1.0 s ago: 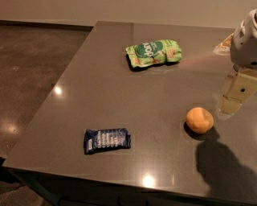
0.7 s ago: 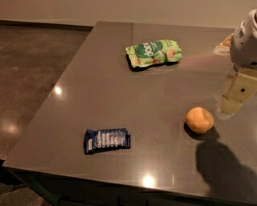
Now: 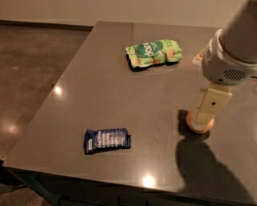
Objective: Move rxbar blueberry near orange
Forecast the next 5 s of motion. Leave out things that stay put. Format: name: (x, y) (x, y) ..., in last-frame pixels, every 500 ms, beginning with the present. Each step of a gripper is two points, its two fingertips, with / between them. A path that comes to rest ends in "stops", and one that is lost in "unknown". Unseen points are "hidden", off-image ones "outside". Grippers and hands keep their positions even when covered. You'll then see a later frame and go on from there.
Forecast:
blue rxbar blueberry bar: (107, 140) (107, 140) (107, 140) (107, 140) (107, 140) (107, 140) (107, 140) (109, 137) (113, 125) (131, 119) (143, 114)
robot gripper: (198, 127)/(195, 61) (176, 135)/(171, 71) (155, 143)/(147, 80) (137, 152)/(129, 90) (128, 162)/(122, 101) (122, 165)/(117, 107) (116, 163)/(114, 109) (117, 152)/(116, 116) (122, 129)/(122, 121) (140, 122)/(139, 116) (152, 116)/(151, 110)

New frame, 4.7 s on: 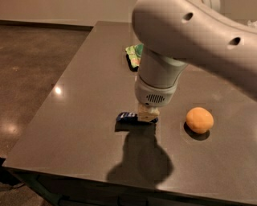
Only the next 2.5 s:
blue rxbar blueberry bar: (137, 118) (146, 111) (151, 108) (155, 106) (160, 104) (162, 107)
robot gripper: (146, 120)/(145, 115) (155, 113)/(154, 108) (159, 110)/(159, 104) (163, 108)/(163, 102) (167, 106)/(167, 101) (170, 109)/(172, 93)

